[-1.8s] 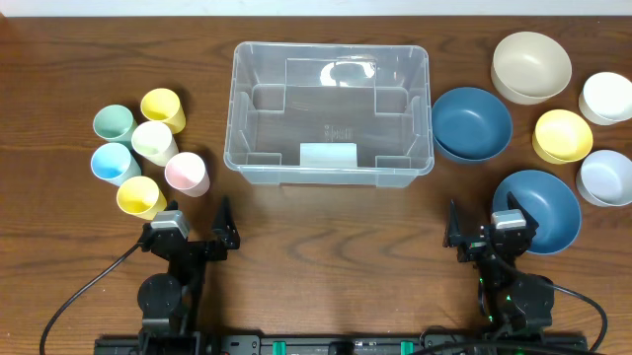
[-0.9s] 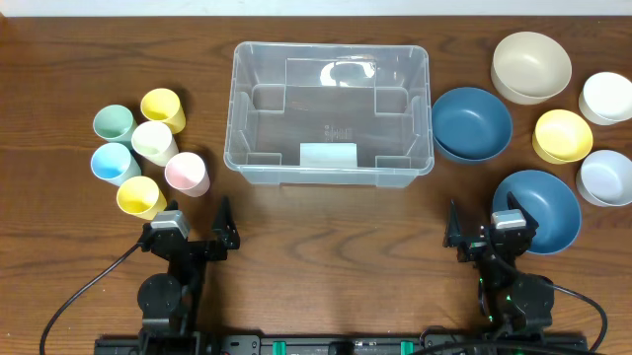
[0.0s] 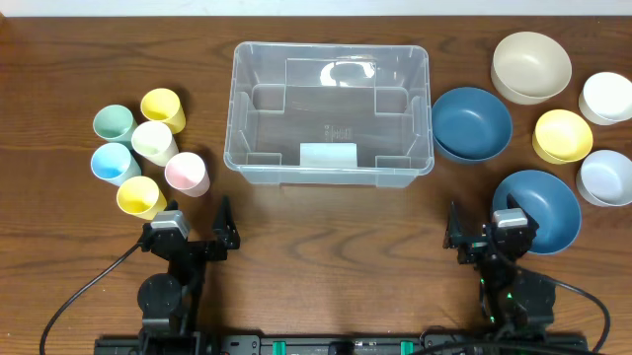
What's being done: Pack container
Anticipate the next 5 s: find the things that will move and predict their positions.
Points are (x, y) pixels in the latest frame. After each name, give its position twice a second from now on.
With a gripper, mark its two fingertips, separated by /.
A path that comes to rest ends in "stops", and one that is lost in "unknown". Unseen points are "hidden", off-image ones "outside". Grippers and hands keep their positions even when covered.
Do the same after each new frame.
dark blue bowl: (471, 125) (471, 125) (471, 125) (471, 125) (471, 125) (469, 123) (450, 113) (421, 99) (392, 86) (380, 85) (373, 89)
robot's right gripper: (452, 202)/(506, 197) (507, 145)/(580, 144) (483, 98)/(535, 99) (503, 112)/(535, 136) (489, 129)/(512, 150) (489, 140)/(504, 153) (496, 144)/(496, 144) (529, 116)/(529, 116) (452, 72)/(452, 72) (402, 89)/(402, 89) (403, 88)/(403, 88)

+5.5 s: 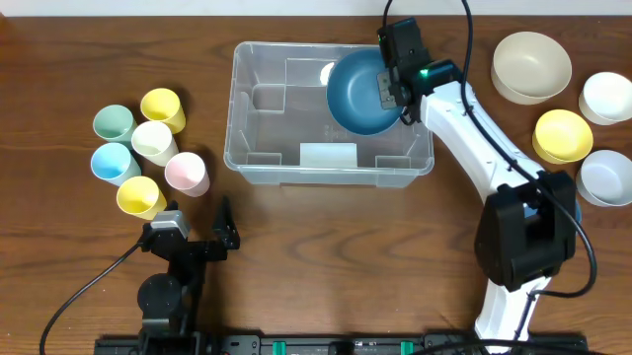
dark blue bowl: (366, 92) (366, 102) (368, 107) stops
large beige bowl: (531, 68) (531, 68) (531, 68) (531, 68) (531, 68) (532, 74) (534, 79) (547, 59) hidden hidden hidden
small yellow bowl: (562, 136) (562, 136) (562, 136) (562, 136) (562, 136) (562, 136) (562, 139) (564, 149) stops
robot's right gripper: (406, 85)/(406, 85) (394, 90)/(416, 86) (395, 88)/(422, 82) (510, 31)/(548, 38) (509, 68)/(533, 73) (489, 87)/(510, 87) (496, 88)/(498, 88) (513, 41)/(513, 41) (362, 38)/(362, 38) (342, 99)/(342, 99) (333, 109)/(342, 104)

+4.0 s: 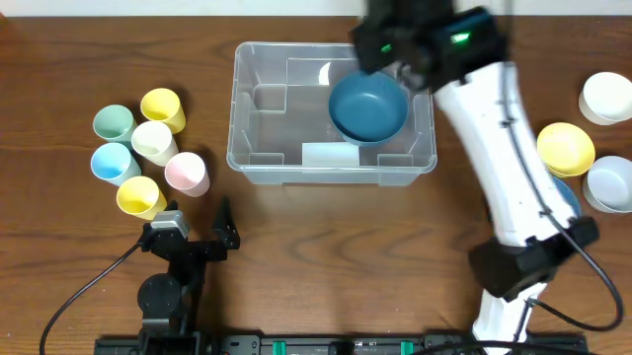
dark blue bowl: (536, 212) (536, 212) (536, 212) (536, 212) (536, 212) (535, 209) (532, 205) (529, 200) (529, 200) (529, 200) (491, 143)
small yellow bowl: (564, 149) (564, 149) (564, 149) (564, 149) (564, 149) (564, 149) (564, 149) (564, 149) (564, 149) (567, 149) (570, 137)
robot's right gripper: (362, 38)/(362, 38) (342, 99)/(342, 99) (333, 109)/(342, 104) (344, 97)/(366, 87) (509, 96)/(540, 106) (508, 166)/(530, 180) (502, 186)/(512, 194) (498, 184)/(510, 194) (515, 149)/(531, 161) (495, 168)/(500, 172) (504, 168)/(504, 168)

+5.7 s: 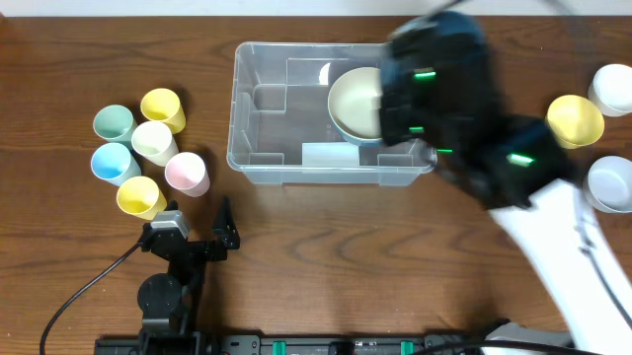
dark blue bowl: (437, 63) (386, 83) (373, 95) (369, 101) stops
small yellow bowl: (574, 121) (574, 121) (574, 121) (574, 121) (574, 121) (574, 121) (572, 123) (565, 130) (485, 79) (339, 29) (286, 71)
robot's right gripper: (378, 89)/(378, 89) (341, 109)/(341, 109) (324, 121)/(350, 107) (427, 45)/(468, 40) (546, 74)/(581, 86) (542, 106)/(570, 116) (540, 119)/(557, 126) (546, 124)/(546, 124) (500, 21)/(500, 21) (275, 69)/(275, 69) (258, 89)/(258, 89)

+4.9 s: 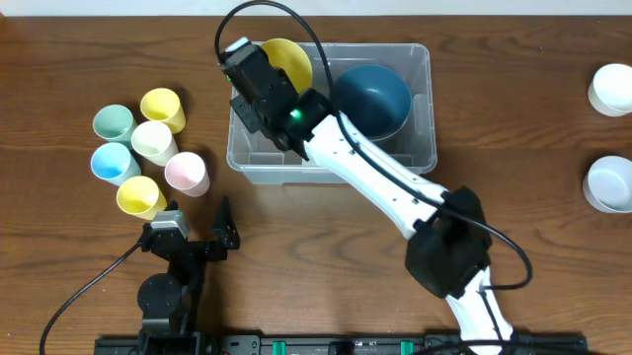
small yellow bowl: (284, 67) (293, 85) (297, 85) (294, 97) (292, 102) stops
robot's right gripper: (256, 89)/(256, 89) (268, 103)/(268, 103) (273, 103)/(273, 103) (269, 109)/(279, 103) (338, 14)/(363, 7) (575, 29)/(599, 37) (575, 75)/(598, 82) (610, 95)/outside (599, 107)/(625, 114) (583, 105)/(608, 109) (553, 80)/(602, 76)

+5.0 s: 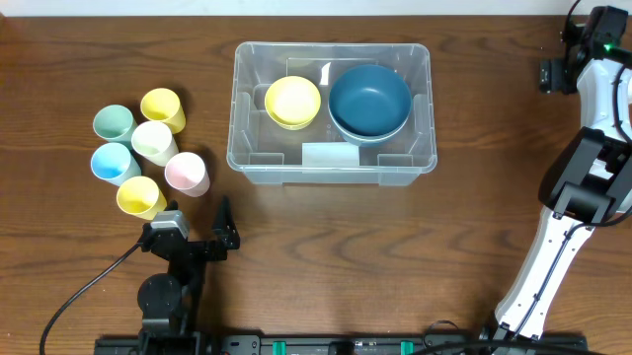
small white bowl: (614, 90) (617, 85) (616, 86) (609, 95) hidden hidden hidden hidden (292, 99) stops
robot's right gripper: (553, 80)/(602, 76) (568, 87)/(615, 82) (608, 98)/(624, 99) (598, 93)/(598, 93) outside (328, 13)/(328, 13) (264, 88)/(264, 88) (268, 107)/(268, 107) (265, 111)/(289, 87) (439, 34)/(500, 38) (604, 122)/outside

